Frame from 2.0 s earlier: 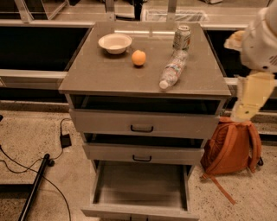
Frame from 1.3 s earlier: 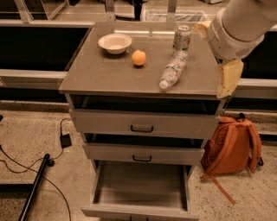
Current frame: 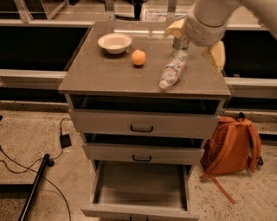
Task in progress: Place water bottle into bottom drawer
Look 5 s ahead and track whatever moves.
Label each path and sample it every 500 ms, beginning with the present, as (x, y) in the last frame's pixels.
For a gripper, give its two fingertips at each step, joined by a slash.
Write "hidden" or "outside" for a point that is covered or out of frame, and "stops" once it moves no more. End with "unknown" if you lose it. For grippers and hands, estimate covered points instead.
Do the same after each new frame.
clear plastic water bottle: (174, 69) (174, 69) (174, 69) (174, 69) (172, 70) (169, 66) (171, 54) (204, 60) (214, 65) (208, 83) (200, 120)
robot gripper with yellow fingers: (164, 35)/(217, 74) (157, 45)/(209, 74) (154, 57)/(201, 80) (154, 69)/(190, 86) (155, 80)/(173, 91) (153, 75)/(170, 88) (156, 63)/(175, 80) (184, 66)/(205, 84) (193, 71)/(213, 90) (189, 88)/(204, 104) (184, 120)/(194, 136)

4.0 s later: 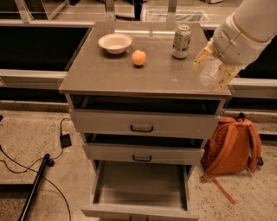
clear plastic water bottle: (214, 65) (208, 83) (200, 120) (192, 132) (189, 136) (174, 150) (158, 157) (148, 160) (151, 164) (161, 178) (162, 182)
robot gripper with yellow fingers: (193, 71)/(213, 90) (189, 88)/(204, 104) (184, 120)/(194, 136) (176, 132)/(185, 146) (174, 136)/(182, 150) (161, 145)/(167, 158) (150, 149)/(153, 161) (144, 150)/(145, 162) (147, 153)/(147, 164) (156, 167)/(155, 176) (157, 171)/(157, 180)

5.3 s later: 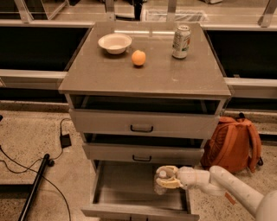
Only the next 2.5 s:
clear plastic water bottle: (161, 183) (160, 186) (159, 189) (158, 192) (159, 192) (161, 193)
robot gripper with yellow fingers: (157, 172)/(157, 180) (156, 175)/(155, 184) (154, 179)/(154, 187) (154, 180)/(154, 191) (157, 176)/(156, 197) (159, 172)/(157, 202)

